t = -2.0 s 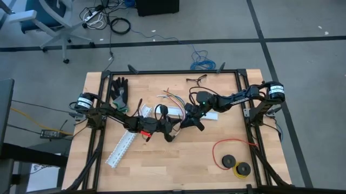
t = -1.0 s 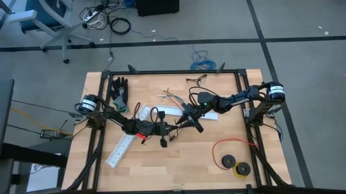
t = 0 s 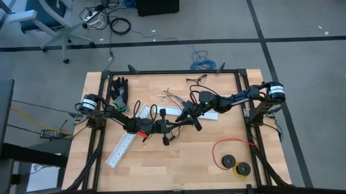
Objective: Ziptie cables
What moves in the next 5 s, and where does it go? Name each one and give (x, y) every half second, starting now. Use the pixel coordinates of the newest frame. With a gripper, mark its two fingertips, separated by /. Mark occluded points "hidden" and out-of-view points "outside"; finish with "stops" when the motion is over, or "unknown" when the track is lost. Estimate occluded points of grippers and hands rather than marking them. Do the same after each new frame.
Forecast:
robot's left gripper: (181, 125)/(181, 125) (181, 125)/(181, 125) (180, 126)/(180, 126) (180, 127)/(180, 127) (177, 120)/(177, 120) (167, 118)/(167, 118) (164, 121)/(164, 121) (167, 121)/(167, 121) (168, 123)/(170, 124) (170, 113)/(173, 115) (163, 109)/(165, 111)
robot's right gripper: (177, 124)/(176, 122) (177, 124)/(176, 123) (174, 116)/(174, 116) (175, 115)/(175, 115) (177, 118)/(176, 115) (191, 112)/(191, 108) (204, 120)/(204, 116) (202, 123)/(202, 120) (202, 124)/(202, 120) (201, 123)/(201, 120) (197, 106)/(198, 103)

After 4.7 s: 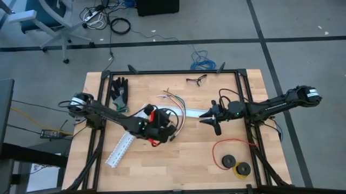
multicolored cable bundle: (179, 110) (179, 110) (179, 110) (179, 110) (179, 110) (179, 110) (179, 110) (182, 112) (189, 113) (190, 108) (190, 108)
flat white duct cover: (187, 113) (187, 113) (187, 113) (187, 113) (186, 113) (186, 113) (186, 113) (190, 114) (197, 116) stops
robot's left gripper: (168, 109)/(170, 111) (169, 105)/(170, 106) (169, 110)/(169, 111) (162, 118)/(162, 120) (162, 118)/(162, 120) (162, 118)/(162, 120) (162, 118)/(162, 120) (161, 119)/(161, 120) (159, 116)/(159, 118) (158, 117)/(158, 119) (158, 119)/(158, 119)
robot's right gripper: (199, 121)/(199, 117) (190, 103)/(191, 100) (184, 113)/(184, 109) (187, 124)/(187, 120) (180, 124)/(179, 121) (182, 130)/(181, 126) (182, 129)/(180, 126) (183, 126)/(183, 125) (187, 125)/(187, 125) (186, 120)/(186, 120) (187, 120)/(187, 119)

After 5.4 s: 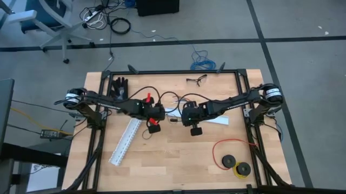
multicolored cable bundle: (190, 108) (183, 109) (181, 110) (181, 110) (181, 110) (182, 110) (182, 110) (182, 110) (181, 110) (180, 112) (177, 113)
black looped zip tie: (170, 119) (169, 121) (168, 124) (168, 124) (169, 123) (170, 123) (170, 123) (170, 123) (169, 123) (168, 124) (167, 126)
flat white duct cover: (197, 116) (191, 119) (187, 121) stops
robot's left gripper: (157, 116)/(157, 116) (160, 119)/(160, 119) (160, 120)/(160, 120) (159, 120)/(159, 120) (163, 120)/(163, 120) (162, 114)/(163, 117) (159, 111)/(160, 114) (157, 121)/(157, 124) (160, 126)/(160, 129) (158, 125)/(159, 131) (158, 132)/(159, 137)
robot's right gripper: (186, 120)/(186, 120) (176, 122)/(176, 122) (170, 125)/(170, 121) (166, 121)/(167, 117) (166, 119)/(166, 118) (167, 119)/(167, 119) (168, 119)/(168, 119) (167, 119)/(167, 119) (162, 121)/(162, 121) (160, 125)/(160, 125) (158, 126)/(158, 126)

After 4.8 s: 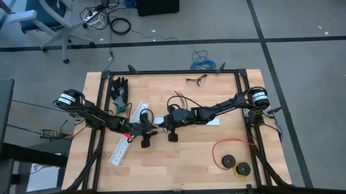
multicolored cable bundle: (177, 113) (177, 114) (171, 124) (167, 123) (163, 121) (159, 120) (161, 121) (164, 121) (167, 122) stops
black looped zip tie: (167, 126) (167, 126) (169, 130) (169, 127) (170, 123) (170, 120) (173, 117) (175, 114) (177, 113) stops
flat white duct cover: (187, 121) (187, 121) (184, 125) (183, 126) stops
robot's left gripper: (158, 128)/(158, 134) (159, 133)/(159, 135) (151, 140)/(152, 142) (144, 137)/(145, 139) (146, 135)/(146, 137) (142, 123)/(143, 125) (140, 124)/(141, 126) (142, 125)/(143, 127) (145, 123)/(149, 128) (152, 113)/(156, 119) (164, 105)/(167, 111)
robot's right gripper: (159, 126)/(159, 126) (159, 127)/(159, 127) (165, 126)/(165, 126) (173, 119)/(173, 119) (178, 114)/(178, 114) (169, 116)/(169, 116) (173, 108)/(173, 108) stops

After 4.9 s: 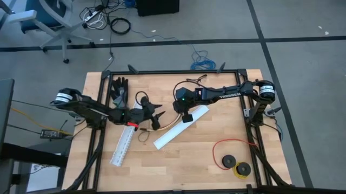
robot's left gripper: (162, 106)/(165, 111) (171, 104)/(174, 110) (176, 106)/(177, 109) (177, 107)/(177, 107) (176, 106)/(176, 106) (175, 106)/(175, 106) (176, 105)/(176, 105) (177, 103)/(177, 103) stops
robot's right gripper: (175, 109)/(175, 109) (173, 110)/(173, 110) (173, 109)/(173, 109) (174, 109)/(174, 109) (178, 108)/(177, 104) (187, 108)/(188, 105) (189, 107)/(190, 106) (176, 106)/(177, 104) stops

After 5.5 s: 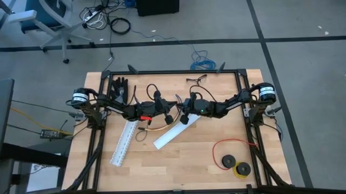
robot's left gripper: (177, 102)/(177, 102) (177, 100)/(177, 100) (173, 93)/(173, 93) (170, 89)/(170, 89) (169, 88)/(169, 88) (172, 95)/(174, 97) (174, 102)/(176, 106) (161, 105)/(163, 109) (153, 123)/(154, 127) (148, 135)/(149, 137) (147, 135)/(147, 136)
robot's right gripper: (176, 105)/(176, 105) (179, 111)/(179, 110) (181, 114)/(181, 113) (182, 115)/(182, 114) (182, 115)/(182, 115) (181, 115)/(181, 113) (183, 104)/(184, 100) (187, 114)/(187, 110) (181, 123)/(181, 119) (178, 128)/(178, 124) (178, 133)/(178, 129)

